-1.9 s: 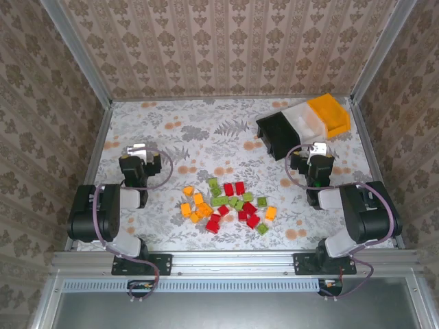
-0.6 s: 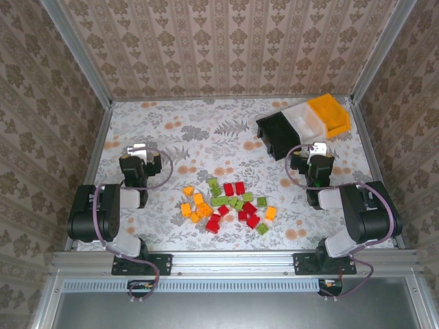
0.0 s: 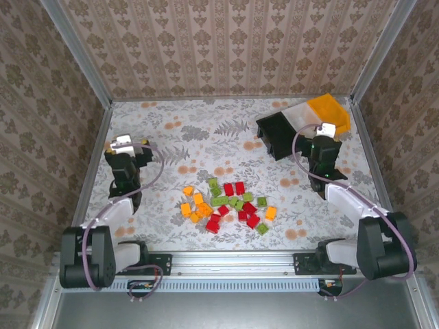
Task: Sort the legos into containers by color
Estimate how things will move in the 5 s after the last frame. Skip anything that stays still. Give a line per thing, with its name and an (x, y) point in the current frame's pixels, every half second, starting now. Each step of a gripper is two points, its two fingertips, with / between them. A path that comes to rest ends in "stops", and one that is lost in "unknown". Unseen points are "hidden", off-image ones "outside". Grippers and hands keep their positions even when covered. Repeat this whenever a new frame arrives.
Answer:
black bin: (279, 135) (279, 135) (279, 135) (276, 131) (253, 133) (213, 148) (200, 151) (197, 154) stops
white bin: (304, 125) (304, 125) (304, 125) (304, 126) (282, 133) (244, 147) (231, 151) (228, 154) stops
orange bin: (330, 115) (330, 115) (330, 115) (332, 120) (313, 132) (274, 146) (263, 150) (260, 153) stops
robot's left gripper: (115, 147)/(141, 141) (102, 156)/(116, 137) (133, 144)/(145, 129) (149, 155)/(162, 142) (152, 158)/(166, 145) (150, 166)/(164, 154) (150, 169)/(164, 157) (150, 172)/(165, 160) (150, 173)/(166, 160) (159, 172)/(177, 161) (161, 174)/(178, 163)
robot's right gripper: (303, 134)/(329, 139) (314, 131)/(334, 145) (289, 126)/(307, 132) (287, 131)/(298, 133) (267, 135)/(272, 136) (227, 151)/(232, 151) (213, 155)/(218, 155) (210, 159)/(215, 159) (206, 155)/(222, 155) (244, 182)/(261, 181) (258, 196)/(272, 195)

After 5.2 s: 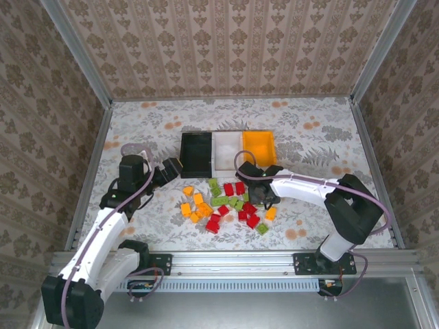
orange lego brick: (188, 191) (188, 191) (188, 191) (188, 191) hidden hidden hidden hidden (199, 157) (198, 155) (197, 153)
robot's left gripper: (161, 175)/(178, 164) (162, 175)/(179, 164) (164, 176)/(182, 166) (162, 186)/(180, 177) (178, 193)/(196, 189) (181, 192)/(196, 189) (184, 186)/(191, 185) (188, 154)/(196, 153) (189, 150)/(206, 148) (178, 161)/(201, 157) (173, 172)/(195, 167)
robot's right gripper: (257, 198)/(271, 197) (262, 200)/(268, 200) (260, 168)/(266, 168) (256, 142)/(267, 144) (257, 146)/(272, 149) (260, 149)/(275, 153) (261, 149)/(275, 153) (262, 157)/(276, 161) (247, 177)/(263, 177) (233, 186)/(248, 185) (238, 188)/(248, 188)

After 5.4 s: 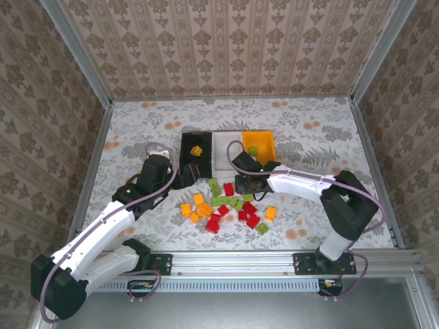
orange lego brick: (270, 213) (270, 213) (270, 213) (270, 213) (270, 213) (264, 209) (235, 189) (206, 169) (195, 161) stops
robot's left gripper: (171, 175)/(194, 170) (167, 183)/(189, 177) (165, 185)/(187, 179) (165, 189)/(187, 183) (165, 192)/(187, 185) (163, 191)/(185, 184) (162, 194)/(183, 186) (165, 203)/(184, 197) (177, 207)/(191, 204) (181, 209)/(188, 208) (183, 171)/(190, 169)
robot's right gripper: (240, 186)/(247, 185) (224, 151)/(231, 151) (227, 155)/(242, 154) (267, 202)/(283, 204) (265, 209)/(280, 211) (265, 204)/(272, 205) (206, 160)/(213, 160) (187, 150)/(199, 148) (203, 152)/(217, 151) (218, 153)/(233, 153) (236, 162)/(250, 163)

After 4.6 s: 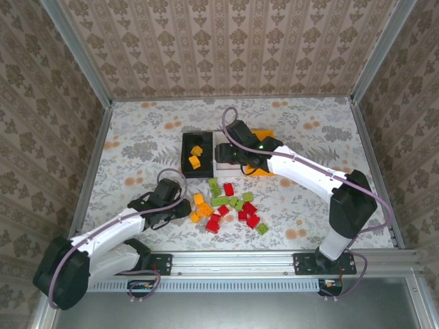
red lego brick: (253, 221) (253, 221) (253, 221) (253, 221) hidden hidden hidden hidden (223, 164) stops
robot's left gripper: (181, 209)/(187, 207) (185, 165)/(192, 164) (191, 151)/(207, 149) (191, 150)/(214, 149) (178, 178)/(201, 175) (177, 181)/(199, 178) (173, 187)/(195, 183) (171, 192)/(193, 188) (171, 192)/(193, 188) (171, 196)/(193, 190) (171, 196)/(193, 190)
robot's right gripper: (220, 153)/(235, 153) (238, 165)/(252, 166) (251, 184)/(266, 185) (250, 216)/(264, 213) (247, 223)/(261, 217) (248, 215)/(256, 211) (229, 159)/(237, 158) (226, 155)/(241, 154) (249, 212)/(265, 208) (255, 227)/(269, 223) (256, 219)/(263, 217)

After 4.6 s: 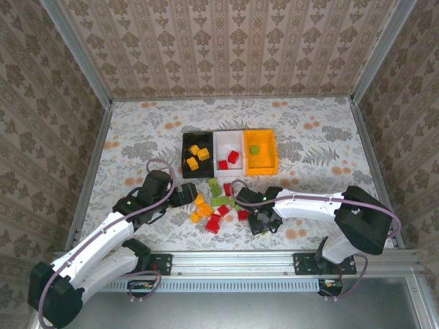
green lego brick: (262, 228) hidden hidden (261, 156) hidden hidden (265, 158) stops
red lego brick: (213, 226) (213, 226) (213, 226) (213, 226) (213, 226) hidden hidden hidden (232, 164) stops
robot's left gripper: (171, 196)/(193, 190) (171, 196)/(193, 190) (172, 196)/(194, 191) (177, 199)/(198, 196) (203, 216)/(222, 224) (206, 222)/(218, 229) (212, 203)/(222, 208) (223, 151)/(233, 152) (226, 146)/(243, 147) (220, 155)/(243, 160) (194, 179)/(217, 181)
robot's right gripper: (257, 228)/(267, 225) (253, 195)/(260, 194) (257, 147)/(265, 148) (253, 145)/(268, 147) (258, 163)/(274, 166) (264, 154)/(280, 157) (267, 155)/(283, 159) (270, 162)/(286, 166) (264, 182)/(280, 184) (247, 206)/(262, 203) (251, 203)/(262, 201)

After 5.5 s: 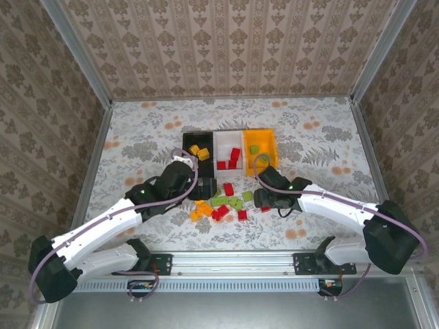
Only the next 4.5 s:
red lego brick: (264, 206) hidden hidden hidden hidden (230, 148) stops
orange lego brick: (198, 199) (198, 199) (198, 199) hidden hidden hidden hidden hidden hidden (204, 166)
robot's left gripper: (189, 182)/(213, 183) (183, 184)/(207, 184) (174, 190)/(198, 190) (175, 198)/(198, 198) (187, 200)/(204, 202) (194, 198)/(201, 198) (191, 157)/(198, 156) (196, 148)/(207, 147) (197, 140)/(221, 140) (177, 174)/(201, 173)
robot's right gripper: (260, 199)/(276, 198) (263, 204)/(270, 203) (227, 158)/(234, 157) (221, 144)/(235, 143) (227, 147)/(242, 147) (231, 151)/(247, 150) (239, 162)/(254, 162) (244, 186)/(259, 185) (236, 217)/(252, 212) (244, 216)/(252, 214)

